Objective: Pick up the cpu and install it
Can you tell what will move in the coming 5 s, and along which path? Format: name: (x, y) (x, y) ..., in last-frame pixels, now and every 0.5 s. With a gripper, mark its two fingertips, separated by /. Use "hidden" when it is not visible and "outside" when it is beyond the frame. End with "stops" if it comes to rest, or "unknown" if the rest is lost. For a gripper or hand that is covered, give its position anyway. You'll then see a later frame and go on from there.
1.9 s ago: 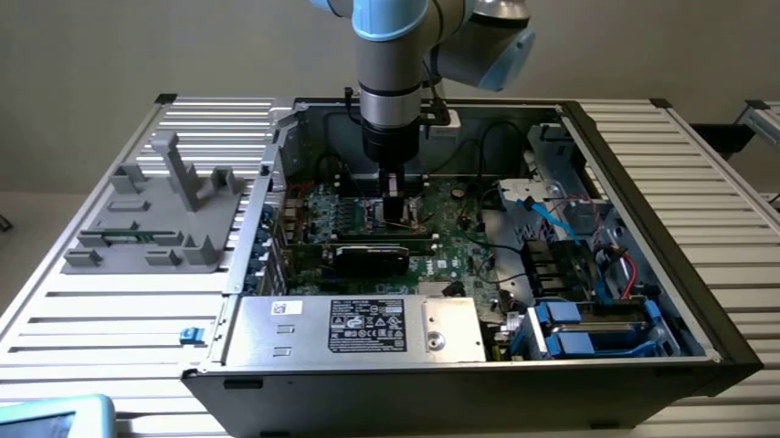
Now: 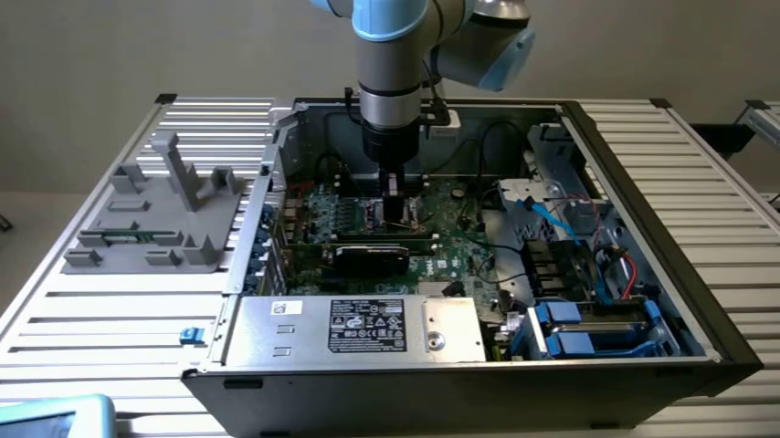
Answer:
gripper: (392, 227)/(391, 203) (393, 221)/(391, 197) (394, 214)/(392, 190) (396, 207)/(394, 182) (401, 198)/(399, 174) (407, 192)/(404, 167) (411, 191)/(407, 166) stops

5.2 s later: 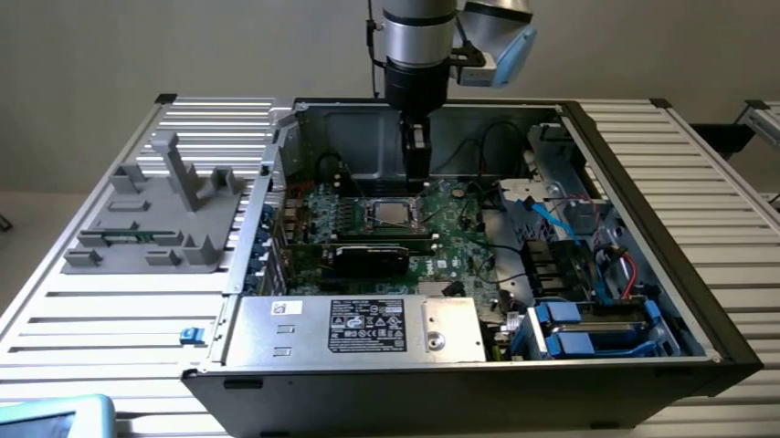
gripper: (414, 191)/(411, 166) (414, 191)/(411, 166) (414, 189)/(411, 169) (413, 186)/(411, 174) (413, 181)/(413, 179) (425, 180)/(425, 179) (437, 180)/(437, 179) (446, 180)/(446, 179) (455, 180)/(455, 180) (464, 184)/(464, 183) (464, 188)/(464, 188)

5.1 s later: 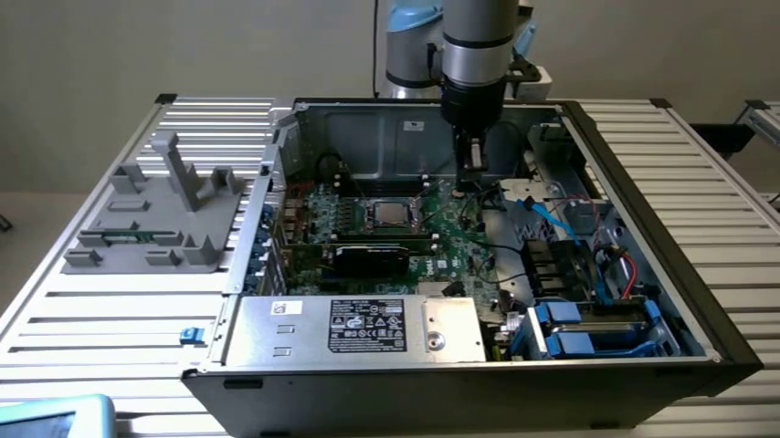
metal CPU socket retention frame: (430, 204) (430, 204) (428, 203) (419, 201) (409, 203) (396, 210) stops
gripper: (464, 189)/(464, 189) (462, 193)/(462, 192) (451, 193)/(451, 192) (440, 190)/(439, 190) (425, 189)/(425, 188) (418, 189)/(418, 188) (412, 189)/(412, 189) (397, 193)/(397, 192) (385, 197)/(385, 197) (378, 202)/(378, 201) (375, 206)/(375, 205)

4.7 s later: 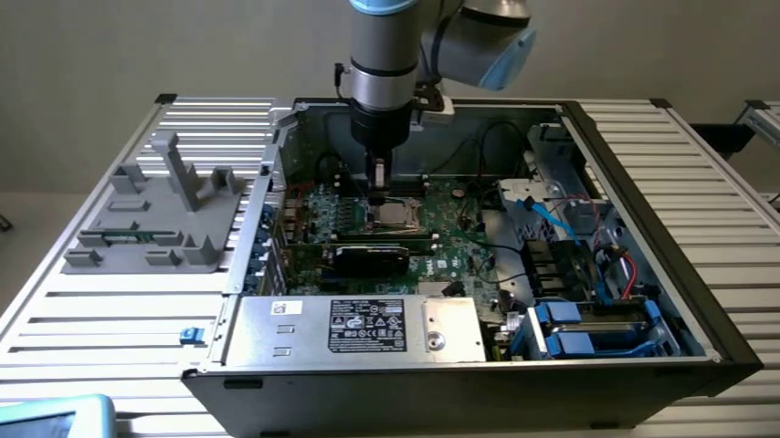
gripper: (376, 203)/(376, 203) (374, 208)/(374, 207) (373, 211)/(373, 211) (371, 213)/(371, 212) (369, 213)/(369, 213) (365, 213)/(365, 212) (357, 207)/(357, 206) (348, 197)/(348, 196) (344, 185)/(344, 185) (344, 173)/(344, 172) (343, 161)/(343, 161)

